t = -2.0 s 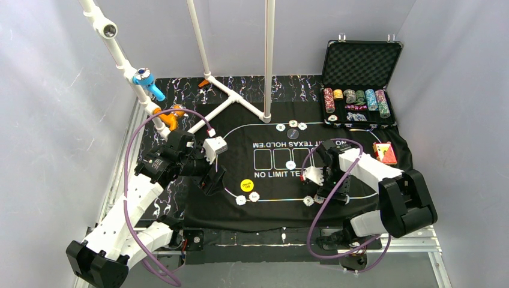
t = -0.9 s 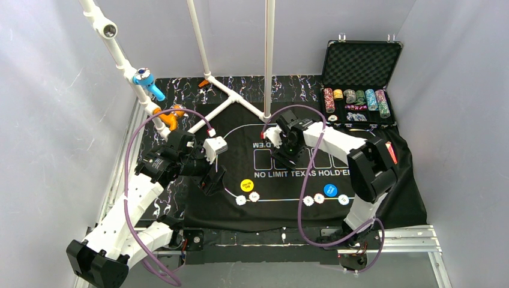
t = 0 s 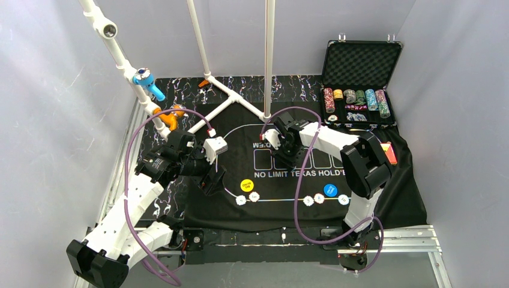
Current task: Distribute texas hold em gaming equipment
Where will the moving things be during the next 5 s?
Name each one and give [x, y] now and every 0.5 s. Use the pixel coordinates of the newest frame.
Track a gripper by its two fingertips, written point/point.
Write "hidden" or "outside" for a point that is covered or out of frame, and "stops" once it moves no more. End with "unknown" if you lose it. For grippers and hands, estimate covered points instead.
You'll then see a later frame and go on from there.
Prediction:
red card box: [385, 154] [385, 154] [385, 154] [385, 154] [385, 154] [385, 154] [385, 154] [385, 154] [385, 154] [377, 153] [360, 152]
right gripper: [286, 165]/[291, 169] [273, 180]/[278, 183] [268, 190]/[274, 193] [264, 199]/[269, 202] [266, 189]/[275, 193] [318, 163]/[327, 169] [366, 155]/[377, 155] [377, 160]/[391, 155] [378, 160]/[391, 156] [371, 159]/[384, 156] [355, 157]/[367, 158]

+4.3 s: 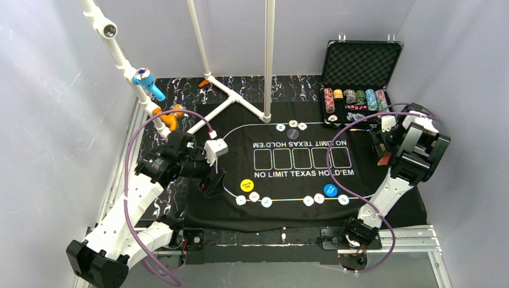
red card box: [385, 154] [368, 153] [351, 152] [334, 150] [331, 154] [330, 155] [325, 153] [320, 156] [316, 159] [312, 158] [308, 154]
left gripper: [219, 193]/[212, 196] [222, 192]/[216, 195] [225, 192]/[220, 195] [229, 192]/[225, 195] [234, 192]/[230, 195] [242, 187]/[238, 190] [262, 168]/[259, 172] [297, 150]/[294, 155] [305, 148]/[302, 155] stops
right gripper: [379, 160]/[391, 156] [362, 158]/[375, 157] [346, 155]/[358, 158] [330, 153]/[341, 160] [328, 156]/[339, 164] [327, 157]/[339, 165] [322, 156]/[333, 164] [317, 159]/[325, 166] [314, 160]/[320, 168] [310, 158]/[316, 166] [308, 153]/[313, 161]

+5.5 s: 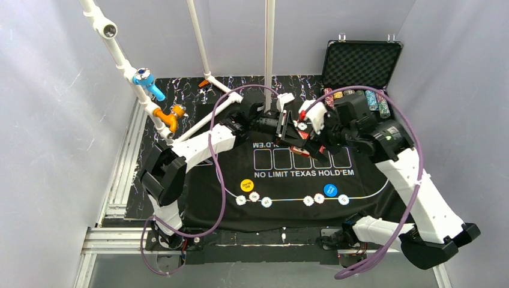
red card box: [307, 146] [306, 132] [305, 129] [305, 129] [305, 128] [307, 128] [307, 130] [309, 128] [312, 129] [313, 135] [311, 140]
left gripper: [309, 142]/[306, 148] [305, 131]/[303, 135] [303, 129]/[302, 133] [304, 129]/[302, 133] [305, 128]/[303, 132] [306, 128]/[305, 132] [307, 130]/[305, 134] [308, 128]/[306, 132] [310, 129]/[308, 133] [311, 133]/[310, 137] [313, 137]/[311, 140]
right gripper: [307, 146]/[313, 155] [315, 138]/[313, 146] [316, 131]/[315, 137] [314, 128]/[316, 133] [313, 127]/[315, 131] [313, 129]/[314, 132] [313, 129]/[314, 133] [314, 127]/[316, 131] [317, 127]/[319, 131] [318, 133]/[320, 137] [315, 138]/[317, 142]

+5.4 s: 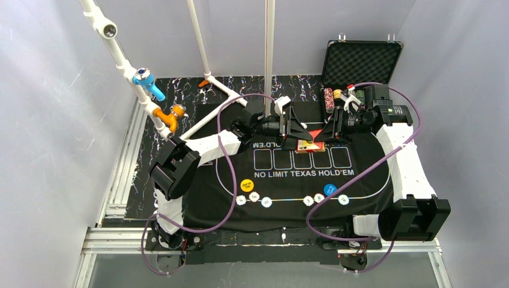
left gripper: [313, 138]/[311, 142] [312, 140]/[310, 144] [312, 141]/[309, 145] [312, 142]/[309, 146] [312, 142]/[309, 146] [311, 142]/[309, 146] [311, 142]/[309, 146] [310, 143]/[308, 146] [307, 143]/[305, 146] [301, 144]/[300, 147] [299, 147]/[297, 150]
right gripper: [313, 139]/[316, 143] [314, 139]/[316, 143] [314, 138]/[317, 142] [314, 138]/[317, 142] [314, 137]/[317, 142] [314, 137]/[317, 142] [313, 137]/[317, 142] [314, 135]/[318, 141] [319, 123]/[322, 139] [315, 115]/[312, 140] [305, 142]/[305, 156]

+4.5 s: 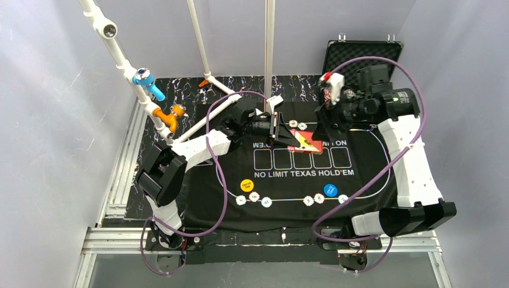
red card box: [307, 142] [306, 147] [305, 150] [305, 151] [307, 153] [309, 156] stops
left gripper: [301, 144]/[300, 147] [300, 147]/[297, 150] [298, 148]/[296, 152] [297, 148]/[295, 152] [295, 144]/[292, 149] [294, 142]/[292, 148] [296, 149]/[294, 153] [294, 149]/[292, 153] [295, 148]/[293, 152] [295, 151]/[293, 155] [291, 150]/[290, 154]
right gripper: [316, 114]/[313, 139] [306, 141]/[305, 156] [303, 149]/[302, 161] [302, 150]/[303, 161] [302, 151]/[304, 162] [302, 154]/[306, 165] stops

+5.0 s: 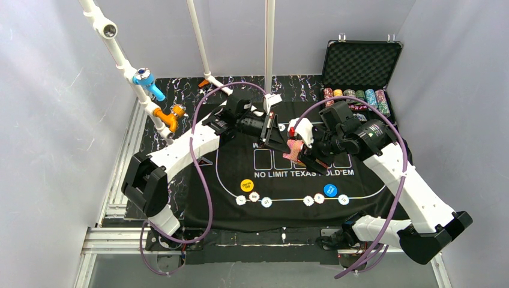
red-backed playing card: [298, 152] [297, 152] [295, 151] [290, 148] [277, 136] [277, 146] [284, 181] [291, 195] [305, 194] [313, 196] [313, 197]
white poker chip: [309, 200] [309, 200] [309, 200] [309, 200] [309, 200] [309, 200] [309, 200] [309, 200] [313, 201] [320, 204] [321, 204]
white poker chip: [319, 198] [319, 198] [319, 198] [319, 198] [319, 198] [319, 198] [319, 198] [319, 198] [323, 198] [330, 201] [331, 201]
left gripper: [291, 150]/[289, 154] [292, 149]/[290, 152] [288, 150]/[287, 153] [282, 148]/[281, 151] [269, 135]/[268, 137] [270, 144]/[269, 146] [280, 179]/[277, 181] [284, 192]/[282, 194] [298, 193]/[296, 194] [306, 191]/[300, 193] [301, 183]/[284, 185]
right gripper: [303, 156]/[307, 166] [303, 157]/[307, 167] [303, 157]/[307, 167] [305, 158]/[309, 168] [305, 158]/[309, 168] [306, 157]/[310, 167] [308, 155]/[312, 166] [309, 154]/[313, 165] [311, 156]/[315, 167] stops

